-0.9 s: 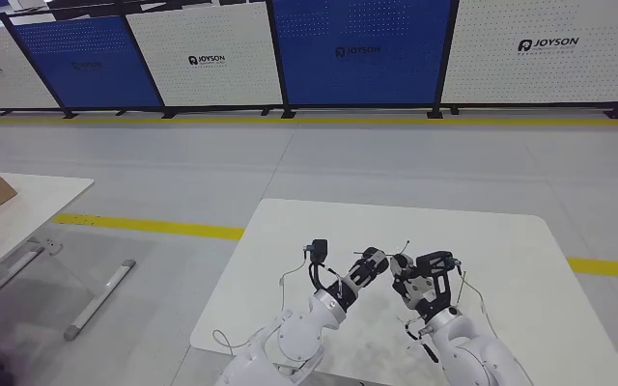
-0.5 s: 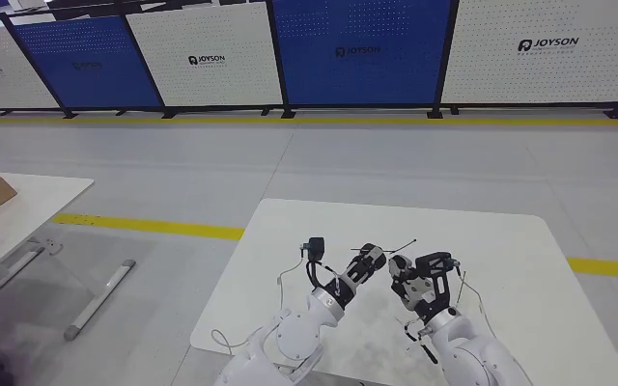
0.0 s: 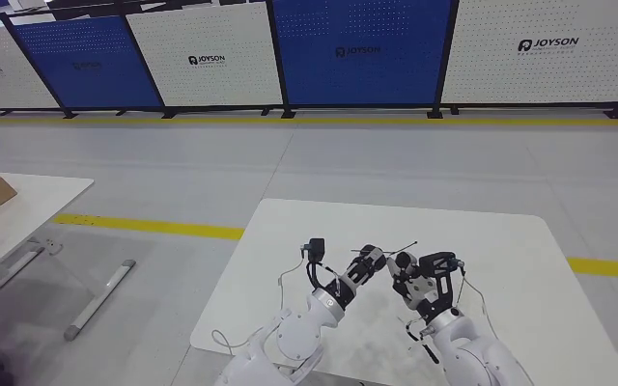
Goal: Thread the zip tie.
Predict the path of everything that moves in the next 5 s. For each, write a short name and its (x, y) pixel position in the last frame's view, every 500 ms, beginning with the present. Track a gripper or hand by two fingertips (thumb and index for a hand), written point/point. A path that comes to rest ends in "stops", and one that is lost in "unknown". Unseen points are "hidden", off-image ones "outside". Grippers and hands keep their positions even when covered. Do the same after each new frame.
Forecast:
black zip tie: (385, 251) (386, 254) (386, 254) (385, 254) (383, 254) (378, 251) (369, 247) (366, 244) (342, 243) (335, 245) (325, 246)
robot's left gripper: (382, 246)/(383, 246) (383, 249)/(383, 249) (383, 250)/(383, 249) (384, 251)/(384, 251) (383, 250)/(383, 249) (382, 245)/(382, 245) (378, 238)/(378, 238) (373, 237)/(373, 237) (344, 236)/(344, 236) (341, 235)/(341, 235) (332, 236)/(332, 236)
robot's right gripper: (383, 259)/(395, 256) (383, 257)/(392, 255) (383, 256)/(391, 254) (382, 256)/(389, 254) (386, 257)/(386, 257) (381, 262)/(381, 262) (378, 267)/(378, 267) (385, 259)/(400, 256) (461, 255)/(493, 273) (462, 254)/(495, 272) (483, 257)/(515, 280)

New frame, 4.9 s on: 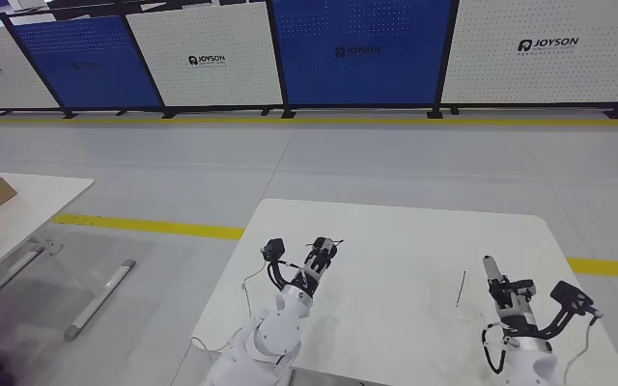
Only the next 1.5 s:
black zip tie: (325, 244) (324, 254) (329, 262) (329, 280)
robot's left gripper: (332, 236)/(332, 236) (332, 247)/(332, 247) (337, 256)/(338, 256) (322, 263)/(350, 248)

